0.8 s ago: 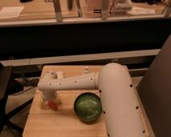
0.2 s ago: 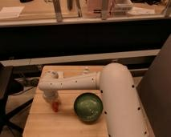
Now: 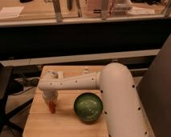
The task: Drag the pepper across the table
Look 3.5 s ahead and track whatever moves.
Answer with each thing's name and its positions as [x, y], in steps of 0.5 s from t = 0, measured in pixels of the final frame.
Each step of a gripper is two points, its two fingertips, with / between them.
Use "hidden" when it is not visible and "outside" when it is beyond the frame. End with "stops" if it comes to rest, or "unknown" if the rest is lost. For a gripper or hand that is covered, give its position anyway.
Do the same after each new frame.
red pepper: [52, 107] [54, 107] [57, 108] [60, 108] [63, 106] [68, 106] [71, 106] [72, 106]
robot's right gripper: [53, 103]/[51, 103] [55, 103]/[53, 103] [56, 103]/[55, 104] [60, 103]/[59, 103] [64, 102]/[63, 102] [68, 101]/[67, 101] [72, 101]/[71, 101] [73, 100]/[71, 100]

